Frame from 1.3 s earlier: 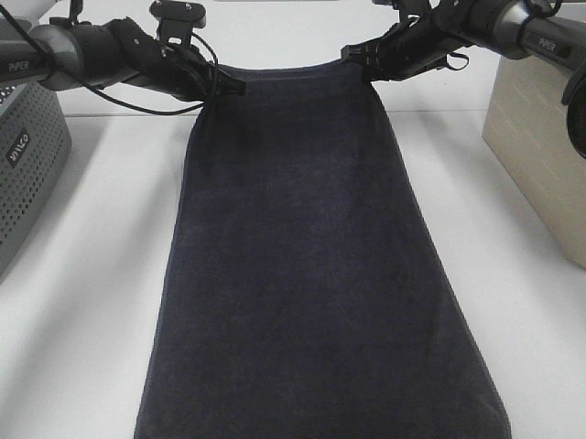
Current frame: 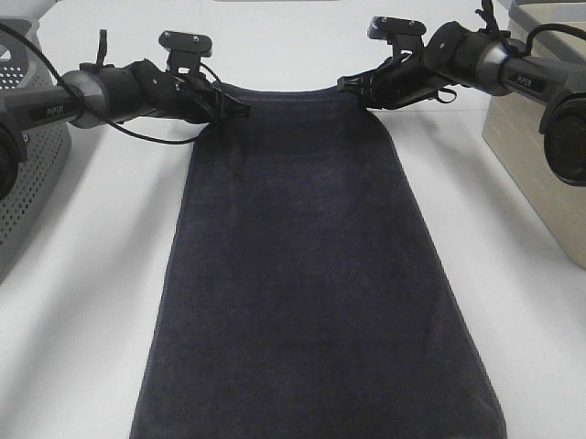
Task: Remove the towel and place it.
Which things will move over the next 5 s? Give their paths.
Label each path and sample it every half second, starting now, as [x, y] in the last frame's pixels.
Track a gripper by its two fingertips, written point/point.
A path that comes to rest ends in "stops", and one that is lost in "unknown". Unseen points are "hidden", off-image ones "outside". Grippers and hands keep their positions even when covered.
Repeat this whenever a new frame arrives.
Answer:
left gripper: [248, 112]/[248, 107] [243, 108]/[246, 101] [218, 92]/[235, 87] [165, 57]/[208, 59] [133, 36]/[191, 42] outside outside outside outside outside outside
right gripper: [339, 82]/[342, 90] [340, 83]/[347, 96] [342, 83]/[350, 100] outside outside outside outside outside outside outside outside

